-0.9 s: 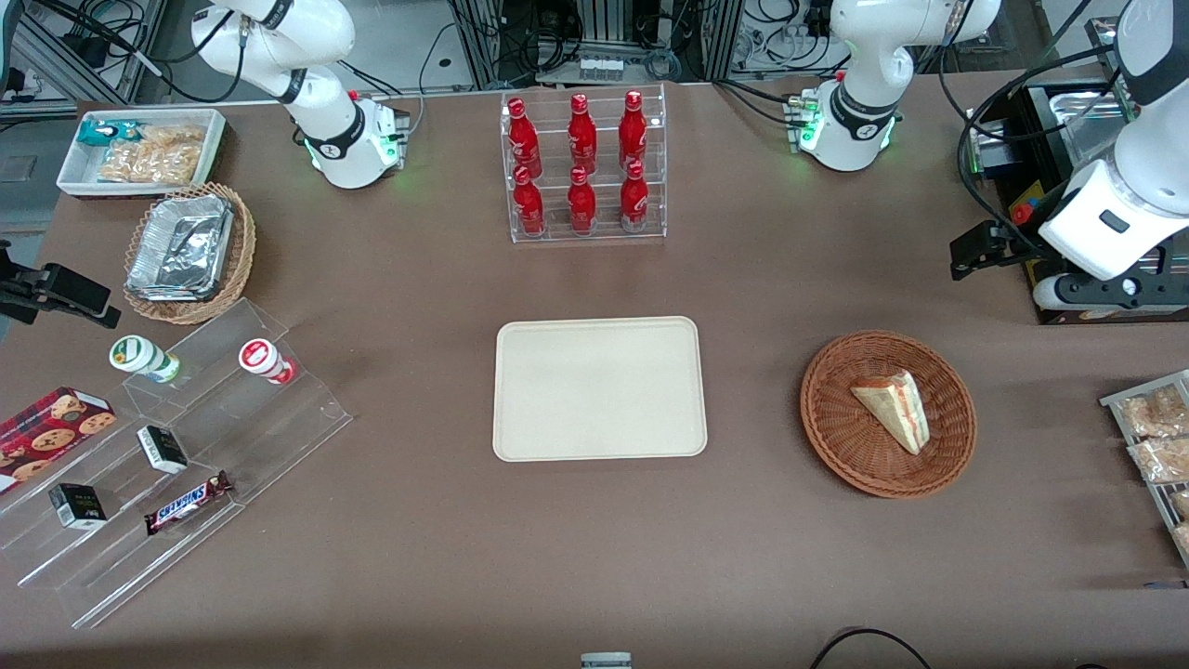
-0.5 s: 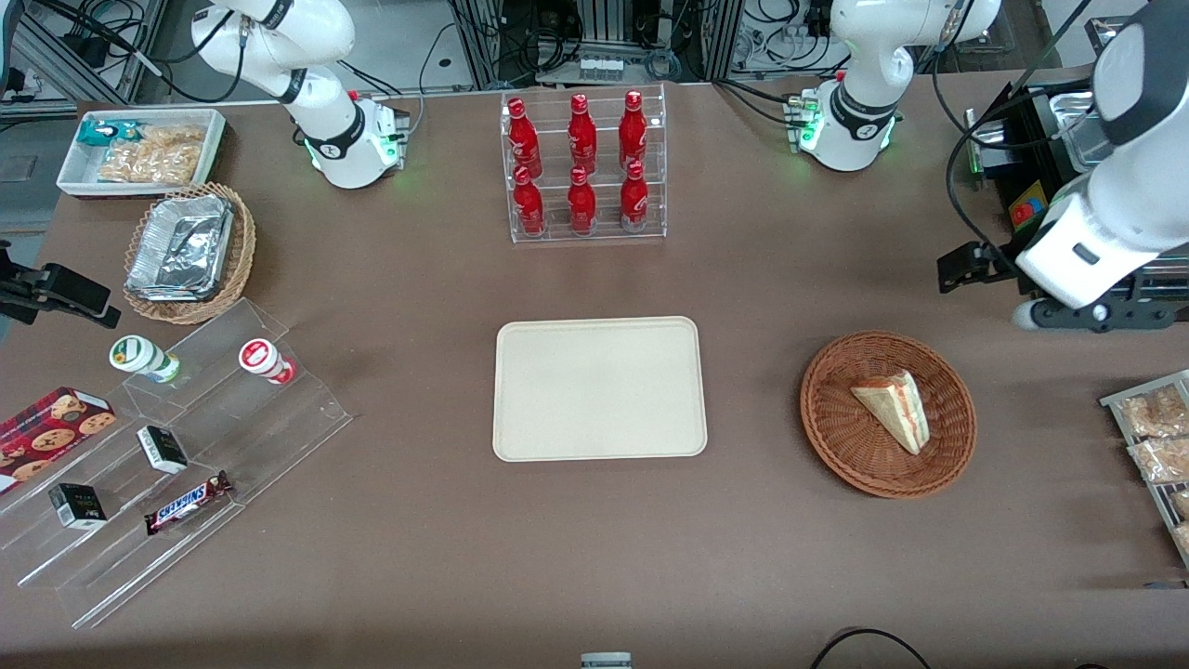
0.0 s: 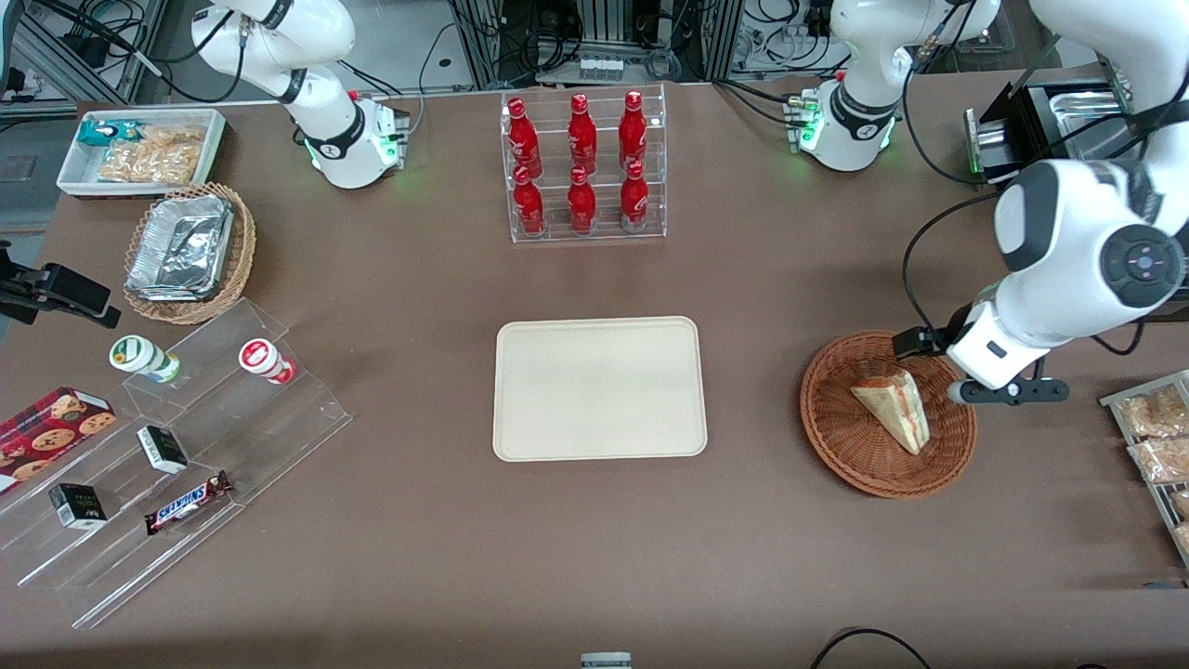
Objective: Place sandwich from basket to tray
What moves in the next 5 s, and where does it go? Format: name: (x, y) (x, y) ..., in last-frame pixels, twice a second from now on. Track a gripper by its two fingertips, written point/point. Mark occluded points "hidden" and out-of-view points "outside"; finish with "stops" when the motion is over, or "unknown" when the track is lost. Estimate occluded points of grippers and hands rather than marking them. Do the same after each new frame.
triangular sandwich: (895, 409) (895, 409) (895, 409) (895, 406) (884, 399) (841, 396) (745, 395) (659, 387) (611, 380) (600, 383) (593, 385)
gripper: (900, 355)/(960, 354) (897, 378)/(947, 367) (885, 408)/(921, 380) (884, 405)/(902, 391) (883, 393)/(892, 389) (862, 384)/(870, 382) (740, 382)/(749, 381) (641, 371)/(649, 371) (603, 360)/(611, 359) (590, 365)/(600, 364) (576, 369)/(620, 366)

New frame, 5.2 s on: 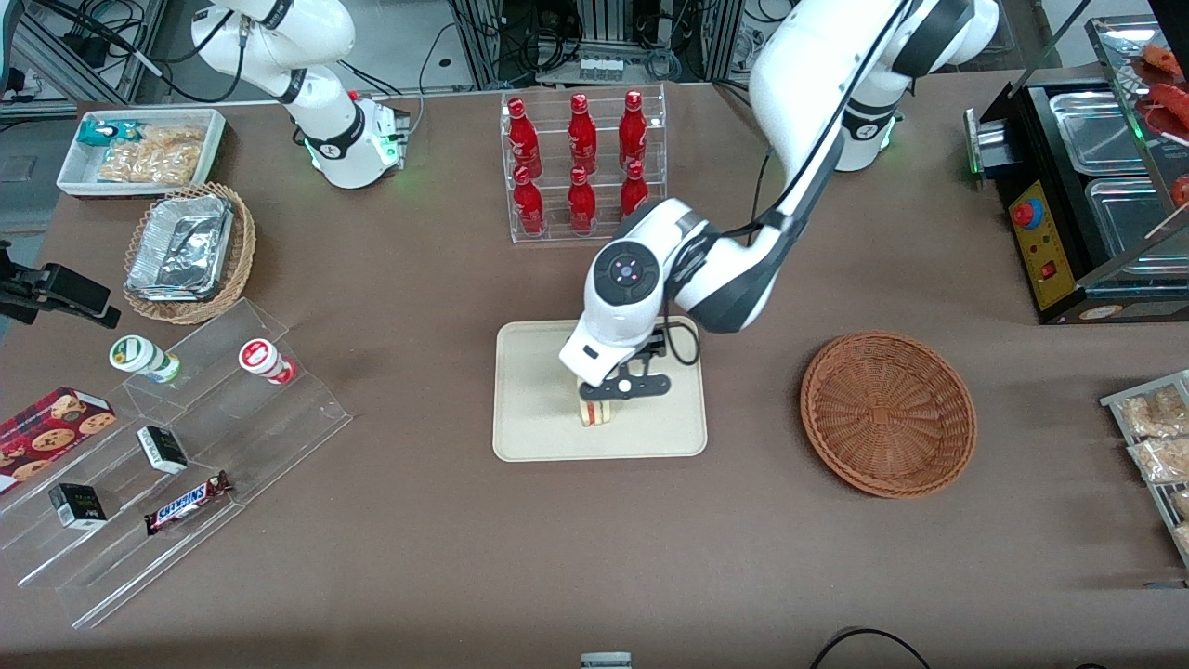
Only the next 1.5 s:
gripper: (586, 364)/(639, 359) (708, 360)/(766, 340) (833, 361)/(895, 343) (911, 316)/(979, 307)

